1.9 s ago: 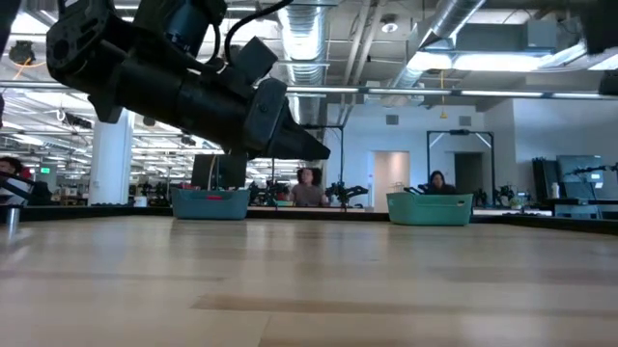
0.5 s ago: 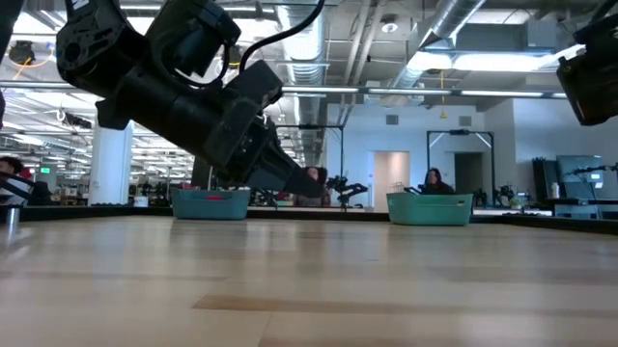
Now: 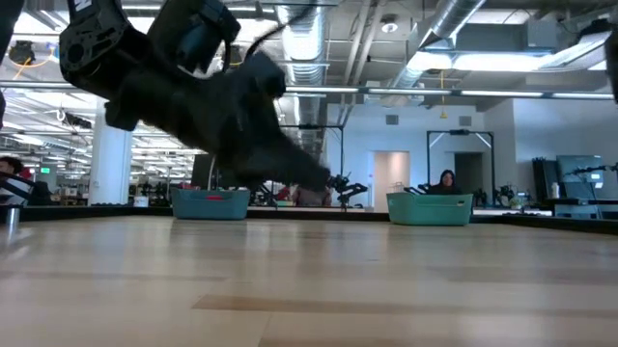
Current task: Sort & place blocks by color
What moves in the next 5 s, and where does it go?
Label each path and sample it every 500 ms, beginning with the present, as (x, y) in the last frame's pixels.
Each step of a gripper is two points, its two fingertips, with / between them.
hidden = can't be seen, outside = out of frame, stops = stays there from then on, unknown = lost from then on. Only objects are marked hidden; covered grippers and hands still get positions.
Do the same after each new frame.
blue block: hidden (540, 108) (457, 40) (419, 16) (355, 25) (170, 39) (68, 29) hidden hidden hidden hidden
robot's left gripper: (326, 187)/(328, 178) (354, 77)/(349, 43) (382, 37)/(384, 12) (406, 26)/outside (375, 67)/(376, 66) (172, 10)/(172, 9) outside outside outside outside outside
robot's right gripper: outside (549, 76)/(549, 76) (460, 30)/(460, 30) outside outside outside/(400, 9) outside/(402, 5) (382, 6)/(388, 17) (373, 9)/(379, 20) (371, 9)/(377, 23) (359, 20)/(365, 32)

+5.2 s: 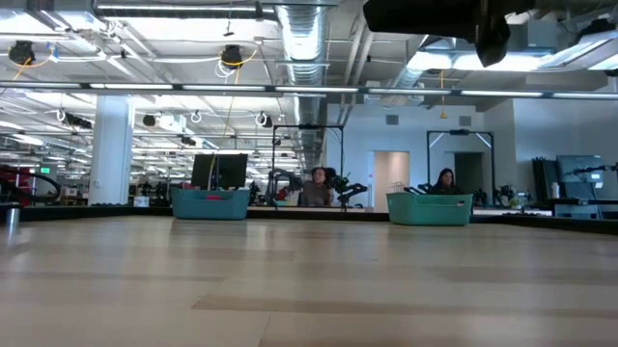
robot's left gripper: outside outside (133, 110)/(131, 108) (184, 75)/(184, 75) (161, 51)/(161, 51) (163, 55)/(163, 55) (163, 55)/(163, 55) (163, 54)/(163, 54) (165, 64)/(165, 64) (165, 76)/(165, 76) (164, 80)/(164, 80)
robot's right gripper: (364, 14)/(370, 27) (362, 86)/(366, 87) (305, 138)/(306, 138) (288, 106)/(288, 107) (342, 39)/(341, 40) (423, 42)/(422, 44) (456, 53)/(455, 55) (472, 53)/(471, 54) (484, 72)/(483, 74) (487, 66)/(486, 67) (487, 86)/(486, 87)

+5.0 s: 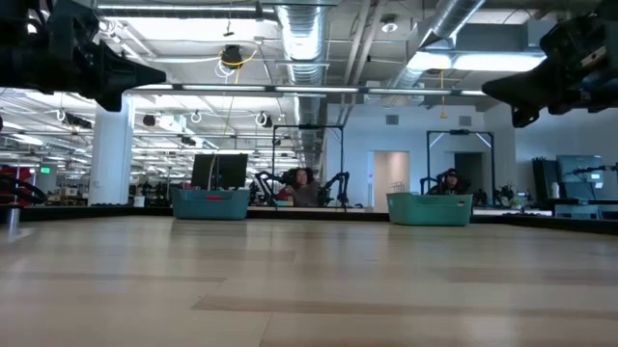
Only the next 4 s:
robot's right gripper: (487, 86)/(486, 87) (484, 93)/(483, 94) (483, 106)/(481, 107) stops

